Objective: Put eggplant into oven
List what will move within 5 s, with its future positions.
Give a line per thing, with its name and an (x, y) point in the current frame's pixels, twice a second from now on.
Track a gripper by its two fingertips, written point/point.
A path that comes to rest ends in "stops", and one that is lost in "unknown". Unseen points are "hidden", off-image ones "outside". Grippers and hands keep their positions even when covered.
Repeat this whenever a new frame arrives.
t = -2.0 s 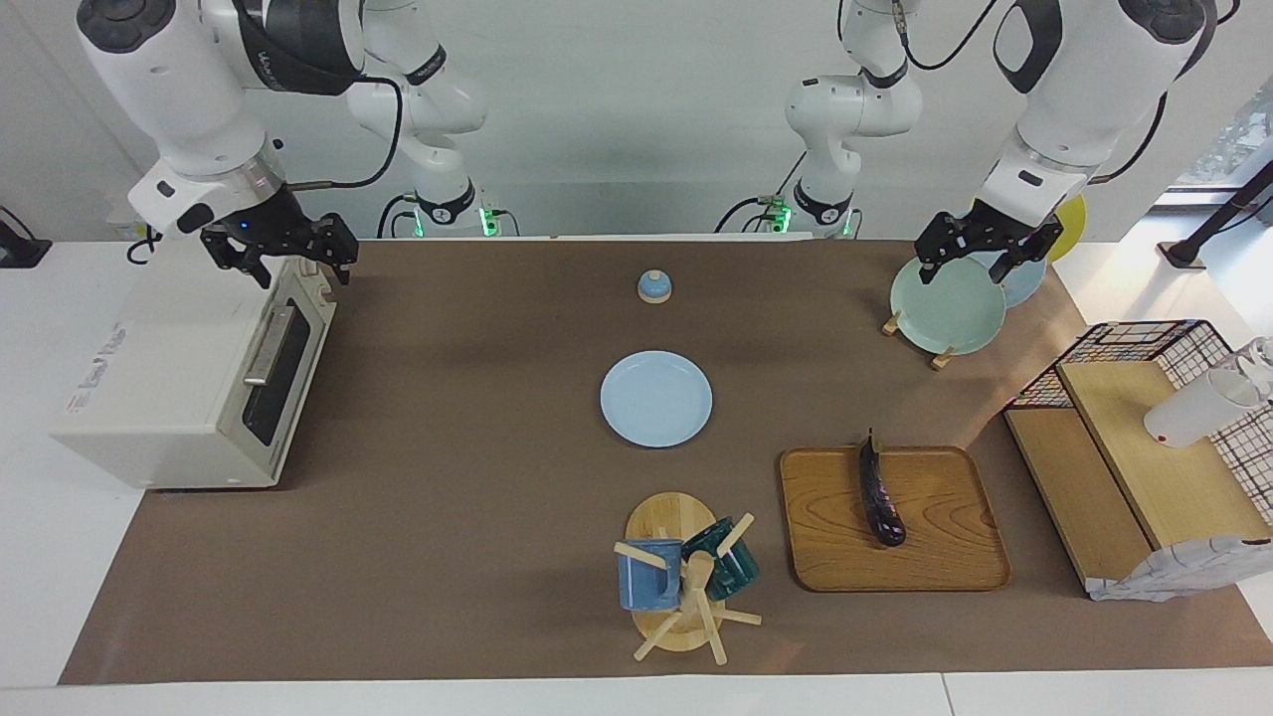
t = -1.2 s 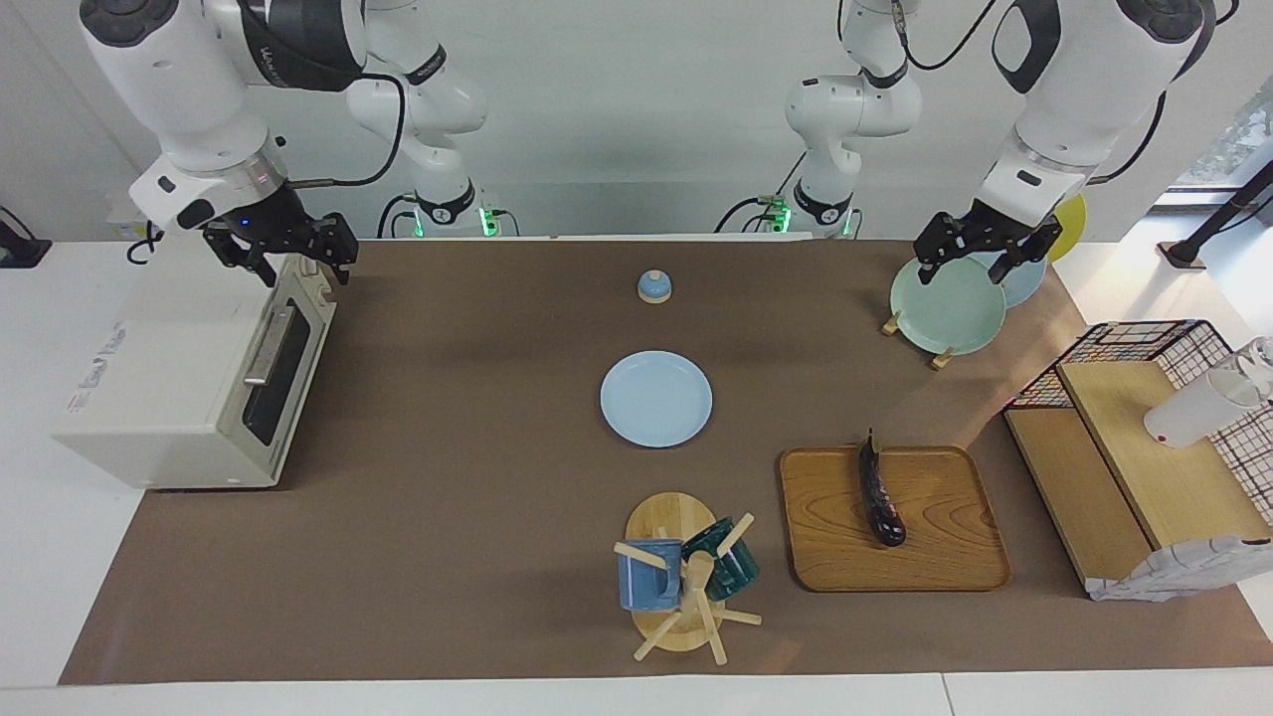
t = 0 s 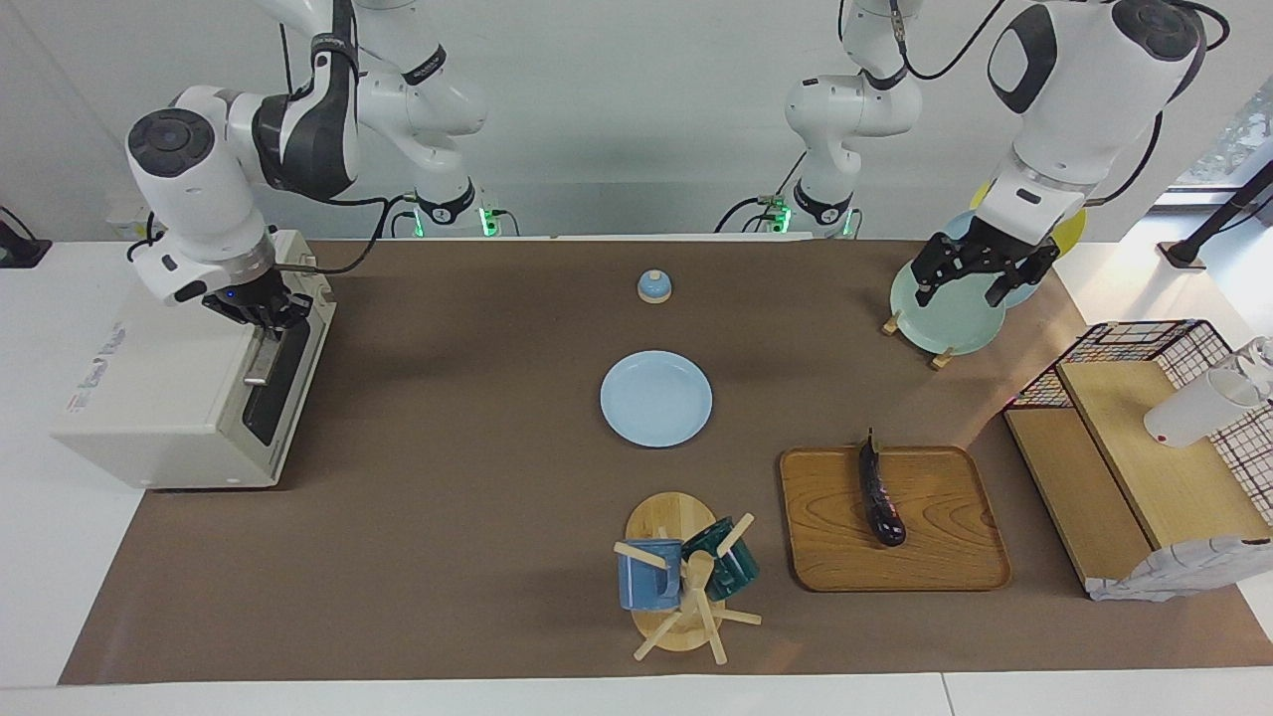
dark purple eggplant: (879, 493) (879, 493) (879, 493) (879, 493) (883, 497) (885, 474) (824, 445) (668, 390) (660, 388) stops
oven door with glass window: (279, 374) (286, 376) (326, 394) (342, 400) stops
robot's left gripper: (922, 325)/(986, 323) (903, 434)/(963, 434) (875, 494)/(932, 496) (856, 493)/(911, 496) (870, 495)/(888, 496) (869, 466)/(888, 467) (749, 421)/(767, 420) (652, 391)/(669, 391) (645, 389)/(665, 388) (666, 389)/(719, 387) (811, 388)/(872, 386)
robot's right gripper: (278, 340)/(278, 340) (311, 349)/(312, 349) (381, 391)/(381, 391) (397, 408)/(397, 408) (399, 409)/(399, 409) (404, 411)/(404, 411) (441, 409)/(442, 409) (406, 375)/(427, 375) (361, 344)/(417, 345) (369, 345)/(430, 345) (517, 354)/(577, 347)

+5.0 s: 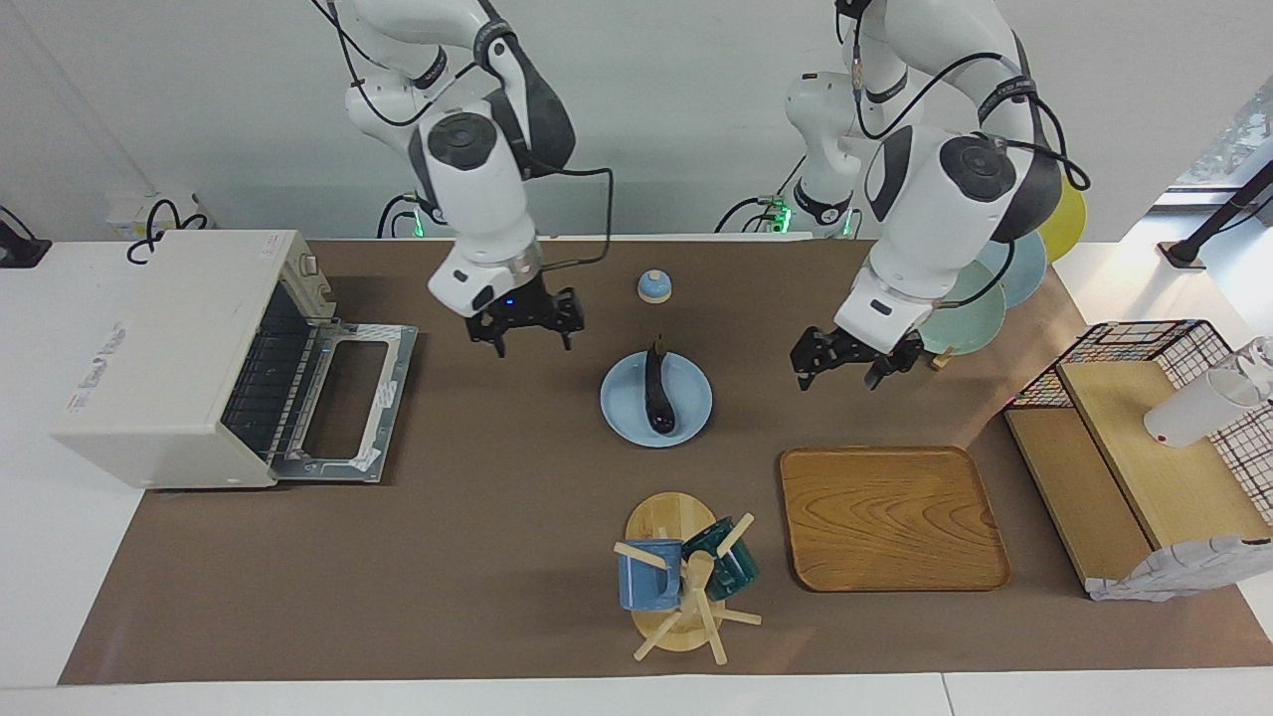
dark purple eggplant: (656, 392) (656, 392) (656, 392) (656, 392) (637, 390) (531, 399) (341, 390) (268, 384) (259, 388) stops
light blue plate: (656, 398) (656, 398) (656, 398) (656, 398) (635, 398) (558, 405) (357, 385) (286, 382) stops
robot's left gripper: (803, 388)/(864, 386) (875, 350)/(939, 354) (890, 313)/(953, 316) (893, 305)/(957, 307) (909, 287)/(974, 287) (918, 282)/(983, 282) (934, 282)/(1000, 282) stops
robot's right gripper: (503, 354)/(564, 348) (670, 374)/(726, 368) (685, 399)/(737, 394) (690, 401)/(719, 398) (683, 390)/(685, 390) (594, 393)/(595, 393) (417, 369)/(419, 369) (341, 364)/(343, 364) (337, 369)/(339, 369) (343, 370)/(363, 367) (408, 399)/(409, 399)

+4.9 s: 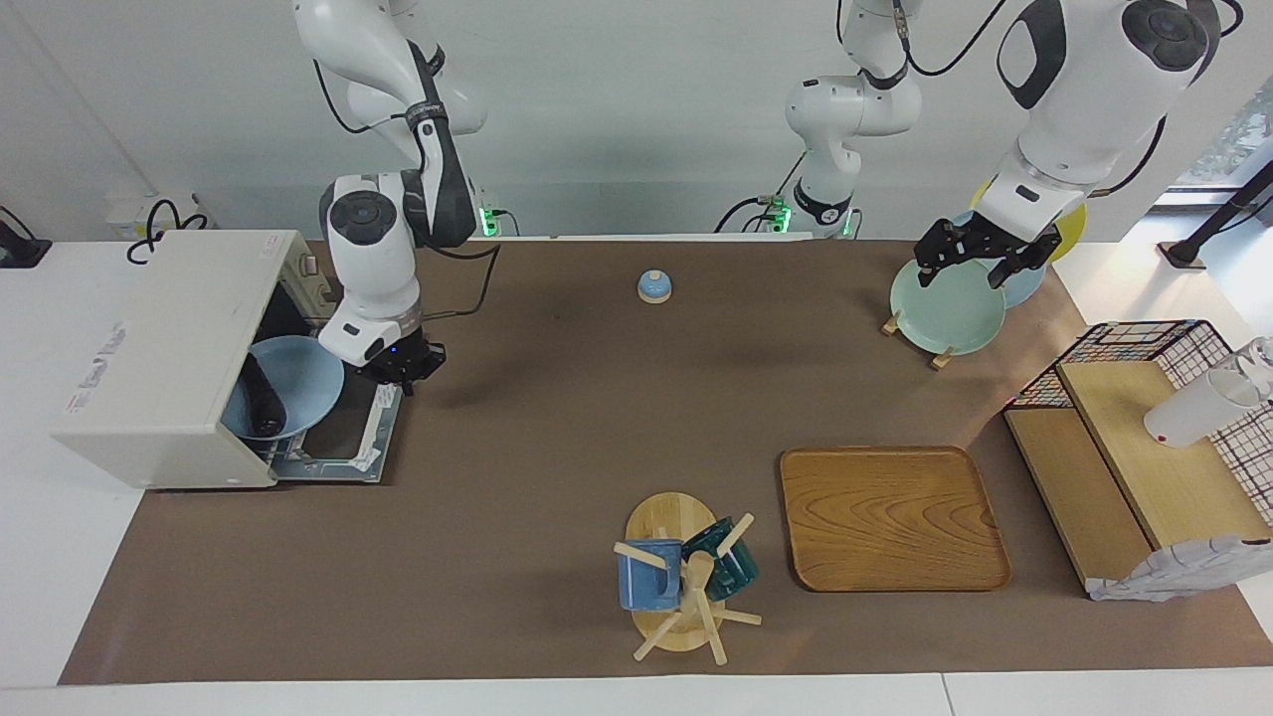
light blue plate: (280, 388) (280, 388) (278, 386) (259, 382) (238, 380) stops
oven door with glass window: (346, 402) (346, 402) (343, 400) (319, 389) (289, 376) (280, 374) stops
robot's right gripper: (406, 393)/(406, 393) (416, 408)/(417, 408) (404, 408)/(404, 408) (372, 382)/(373, 382) (294, 355)/(294, 355) (286, 315)/(287, 315) (288, 280)/(309, 277) (270, 287)/(335, 282) (273, 276)/(346, 275) (277, 270)/(350, 269) (268, 266)/(341, 266)

